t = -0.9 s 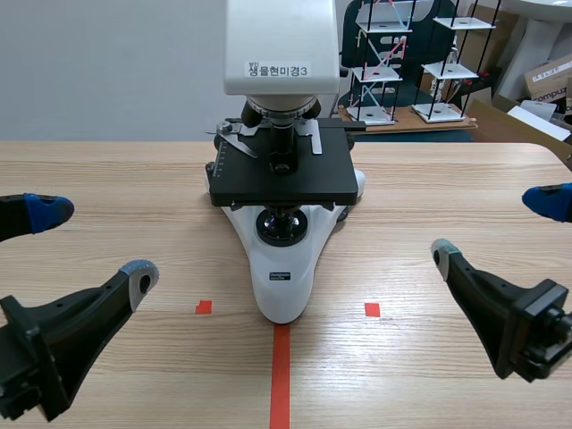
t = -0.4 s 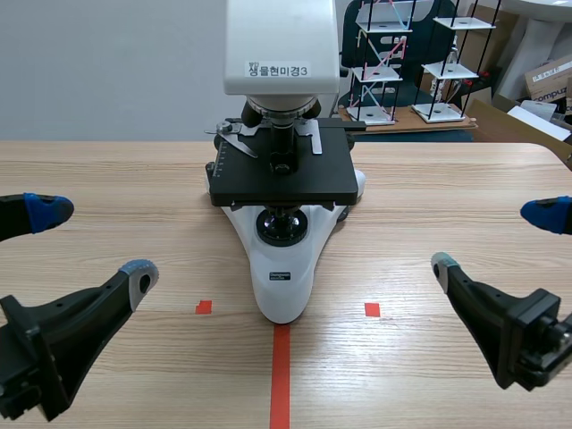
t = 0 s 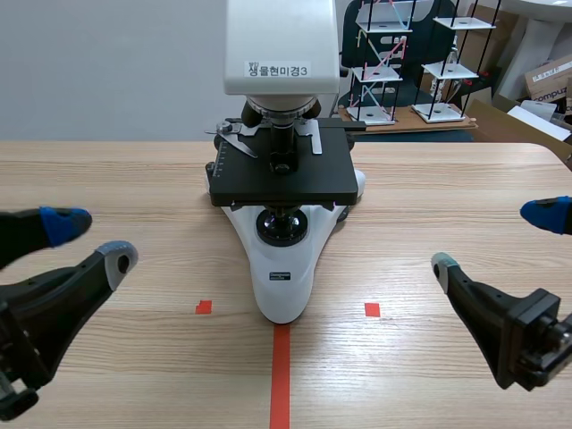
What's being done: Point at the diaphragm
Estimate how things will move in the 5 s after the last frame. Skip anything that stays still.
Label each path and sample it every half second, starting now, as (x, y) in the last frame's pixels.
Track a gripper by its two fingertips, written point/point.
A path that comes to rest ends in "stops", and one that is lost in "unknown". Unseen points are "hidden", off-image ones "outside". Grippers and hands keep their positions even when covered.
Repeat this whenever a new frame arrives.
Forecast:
robot's left gripper: (85, 224)/(120, 247) (145, 277)/(145, 277) (209, 253)/(209, 253) (240, 250)/(240, 250) (244, 246)/(244, 246) (249, 250)/(249, 250) stops

